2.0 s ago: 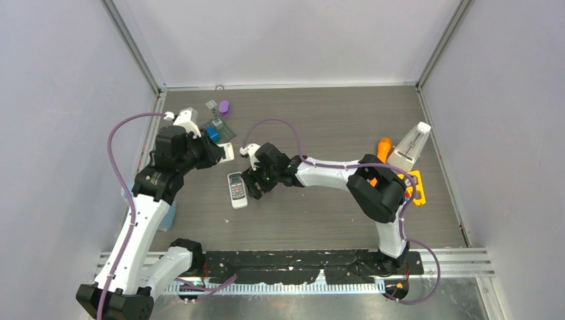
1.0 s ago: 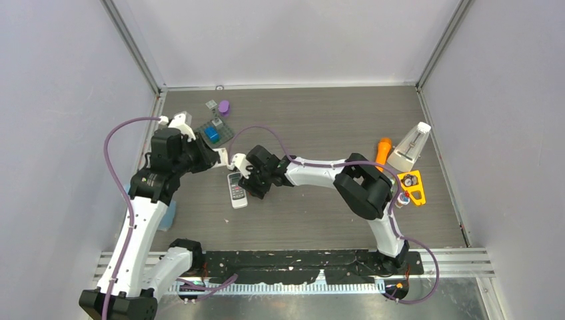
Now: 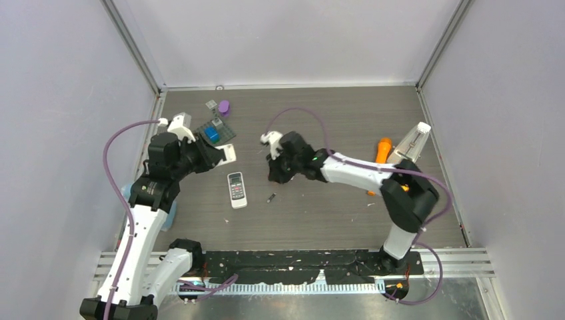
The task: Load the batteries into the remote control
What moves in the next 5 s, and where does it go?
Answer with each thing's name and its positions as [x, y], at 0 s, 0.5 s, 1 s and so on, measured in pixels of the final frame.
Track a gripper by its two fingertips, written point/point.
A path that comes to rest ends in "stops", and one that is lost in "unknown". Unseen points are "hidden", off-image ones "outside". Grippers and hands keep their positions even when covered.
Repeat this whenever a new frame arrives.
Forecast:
white remote control: [216, 157] [234, 151] [249, 145] [249, 143] [246, 140] [245, 137] stops
red-orange battery: hidden hidden [274, 132] [267, 129] [263, 132] [263, 129] [262, 126] [261, 127] [260, 128] [260, 128] hidden
robot's left gripper: [219, 153]/[223, 152] [244, 145]/[246, 146] [248, 141]/[249, 141] [248, 139]/[248, 138] [248, 137]/[247, 135] [246, 133]/[246, 131] stops
robot's right gripper: [271, 178]/[272, 177] [279, 134]/[280, 134] [274, 129]/[275, 130] [265, 125]/[266, 124] [263, 128]/[264, 128] [262, 126]/[264, 125] [260, 125]/[266, 122] [257, 125]/[270, 120] [268, 111]/[291, 111] [248, 121]/[266, 131] [246, 114]/[261, 127]

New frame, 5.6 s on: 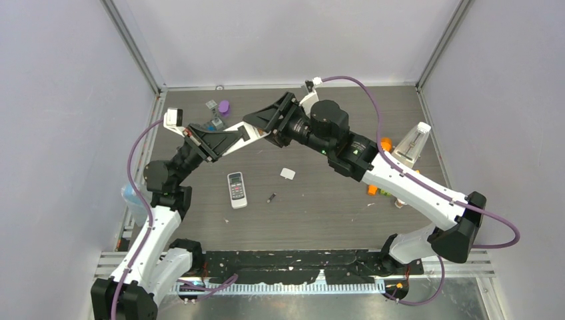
white remote control: [243, 138] [243, 139] [242, 140] [242, 138] [242, 136] [242, 134] [241, 136] [243, 144] [238, 151] [233, 159] [230, 164]
red-orange battery: hidden [258, 130] [257, 132] [256, 128] [255, 126] [256, 126] [255, 128] [256, 136] [251, 144] [245, 152] [241, 158]
robot's left gripper: [242, 131]/[241, 131] [241, 132]/[240, 132] [240, 133]/[239, 133] [239, 132]/[238, 132] [239, 131]/[238, 131] [239, 130]/[238, 130] [239, 131]/[238, 130] [240, 136]/[241, 136] [235, 155]/[237, 153] [229, 160]/[232, 158] [229, 161]/[232, 159]
robot's right gripper: [244, 118]/[253, 128] [245, 117]/[252, 128] [247, 119]/[251, 128] [245, 115]/[252, 128] [253, 114]/[258, 122] [251, 119]/[255, 123] [247, 116]/[257, 126] [283, 126]/[300, 136] [278, 183]/[297, 188] [263, 194]/[278, 200] [269, 196]/[277, 198]

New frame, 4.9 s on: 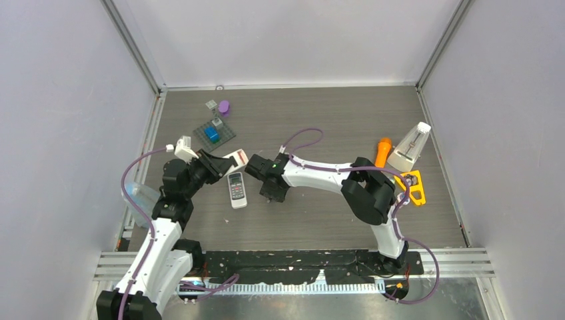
white remote control: [230, 164] [230, 164] [242, 170] [255, 171] [255, 171] [254, 172] [254, 173] [254, 174] [255, 173] [252, 168] [249, 164]
red-orange battery: [241, 158] [241, 158] [254, 166] [268, 166] [269, 167] [268, 169] [268, 170] [269, 171] [268, 168] [265, 161] [262, 156]
black battery: [271, 198] [271, 200] hidden hidden hidden hidden hidden hidden [272, 168] [268, 160] [265, 155]
robot's left gripper: [229, 161]/[232, 159] [229, 162]/[232, 160] [240, 168]/[242, 166] [254, 168]/[254, 166] [255, 168]/[255, 166] [255, 170]/[255, 168] [255, 172]/[255, 170] [255, 172]/[255, 170] [254, 171]/[254, 169] [251, 165]/[250, 162] [249, 162]/[247, 158]
robot's right gripper: [269, 196]/[277, 199] [271, 198]/[275, 199] [283, 170]/[284, 171] [274, 164]/[275, 164] [276, 172]/[277, 171] [275, 175]/[276, 174] [275, 174]/[278, 173] [272, 174]/[279, 172] [269, 170]/[291, 168] [271, 156]/[290, 160] [268, 152]/[278, 155]

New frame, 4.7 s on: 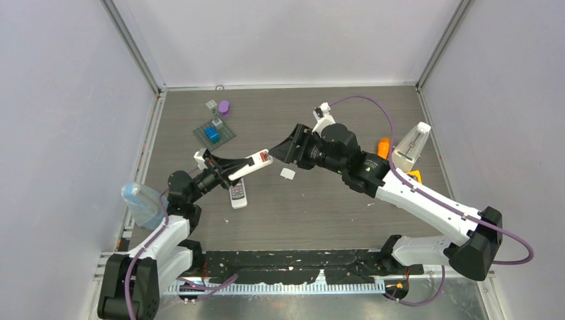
robot's right gripper: [270, 152]/[284, 156] [267, 155]/[276, 157] [266, 156]/[274, 158] [262, 155]/[274, 160] [264, 155]/[274, 160] [266, 156]/[273, 160] [267, 154]/[272, 159] [266, 154]/[269, 158] [265, 150]/[277, 160] [267, 152]/[277, 155] [267, 162]/[271, 161]

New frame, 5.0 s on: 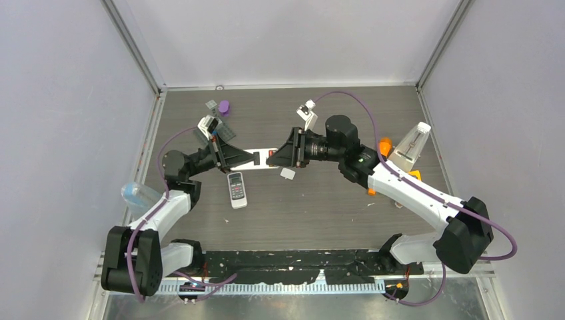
white remote control: [255, 159] [256, 161] [256, 163] [254, 164] [248, 163] [246, 171] [243, 179] [249, 183] [261, 184] [269, 186] [271, 187]
red-orange battery: [270, 157] [271, 160] [272, 163] [270, 164] [263, 161] [259, 169] [256, 177] [262, 182] [274, 185] [282, 187] [284, 187]
black battery: [274, 157] [274, 160] [275, 163] [273, 164] [267, 161] [263, 169] [258, 177] [264, 182] [277, 185] [285, 187] [287, 187]
small white battery cover: [288, 173] [288, 173] [288, 173] [288, 173] [288, 173] [288, 173] [288, 173] [300, 181] [316, 191] stops
robot's left gripper: [256, 157]/[255, 155] [256, 159]/[255, 158] [256, 161]/[256, 160] [256, 162]/[255, 161] [247, 159]/[247, 157] [238, 169]/[239, 167] [242, 178]/[244, 176] [248, 182]/[250, 180] [268, 182]/[271, 180] [268, 185]/[275, 182] [259, 181]/[273, 177]
robot's right gripper: [267, 162]/[271, 161] [269, 161]/[273, 160] [273, 164]/[275, 164] [272, 164]/[281, 162] [290, 150]/[308, 151] [292, 170]/[308, 167] [278, 162]/[298, 157] [293, 175]/[302, 173] [316, 184]/[325, 186] [323, 181]/[339, 187] [337, 196]/[347, 199]

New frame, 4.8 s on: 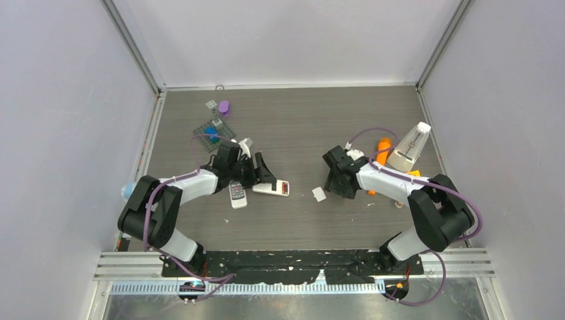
small white battery cover: [319, 194] [319, 194] [311, 190] [309, 190] [309, 188] [308, 188] hidden hidden hidden [274, 171] [266, 154]
robot's left gripper: [264, 183]/[275, 179] [254, 181]/[269, 176] [250, 177]/[266, 172] [242, 167]/[259, 162] [233, 163]/[250, 158] [232, 163]/[248, 158] [244, 174]/[257, 169] [261, 184]/[269, 179] [271, 182]/[272, 182] [273, 171]/[273, 170] [264, 155]/[264, 154]
robot's right gripper: [331, 190]/[345, 195] [334, 197]/[342, 199] [317, 196]/[325, 196] [309, 195]/[331, 187] [309, 197]/[325, 182] [305, 194]/[315, 186] [300, 197]/[309, 188] [275, 190]/[282, 178] [271, 189]/[278, 177] [281, 164]/[299, 156] [272, 149]/[278, 154]

